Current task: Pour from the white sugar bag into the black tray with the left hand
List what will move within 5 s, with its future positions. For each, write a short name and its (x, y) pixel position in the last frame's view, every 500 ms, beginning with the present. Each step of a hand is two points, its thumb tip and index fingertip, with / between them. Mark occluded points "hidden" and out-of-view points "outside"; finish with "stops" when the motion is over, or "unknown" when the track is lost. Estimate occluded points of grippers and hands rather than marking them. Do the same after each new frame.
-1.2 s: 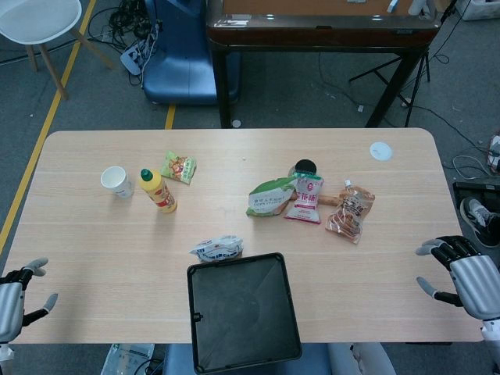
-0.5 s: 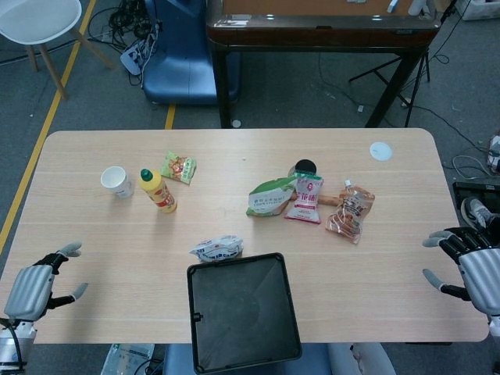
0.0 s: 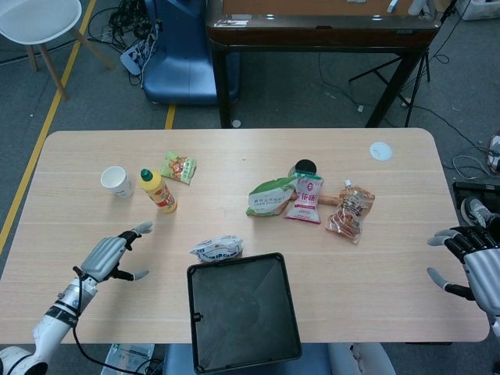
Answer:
white sugar bag: (218, 249) (218, 249) (218, 249) (218, 248) (217, 244) (217, 239) (214, 242) (210, 252) (207, 262) (203, 264) (196, 264)
left hand: (148, 272)/(152, 224) (186, 269)/(193, 223) (204, 268)/(211, 223) (211, 263)/(217, 228) (215, 258)/(220, 231) (214, 252)/(220, 225) (208, 251)/(218, 225) (201, 256)/(214, 233) (197, 263)/(212, 242) (193, 266)/(209, 250) (188, 266)/(202, 249)
right hand: (428, 269)/(427, 242) (434, 269)/(434, 243) (441, 270)/(441, 244) (445, 270)/(447, 245) (448, 270)/(450, 244) (449, 269)/(451, 243) (447, 269)/(449, 243) (445, 270)/(447, 245) (446, 272)/(448, 245) stops

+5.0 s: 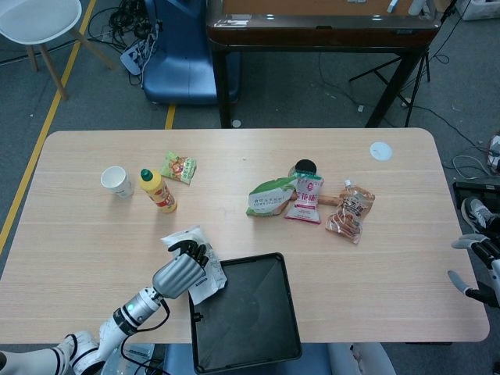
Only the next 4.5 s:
white sugar bag: (196, 264) (192, 264) (196, 263) (205, 257) (211, 249) (216, 245) (216, 250) stops
left hand: (188, 266)/(202, 249) (185, 265)/(199, 248) (188, 264)/(200, 244) (196, 264)/(204, 239) (203, 263)/(208, 235) (209, 259)/(214, 232) (209, 260)/(218, 222) (204, 261)/(213, 216) (182, 258)/(187, 210) (112, 263)/(106, 214)

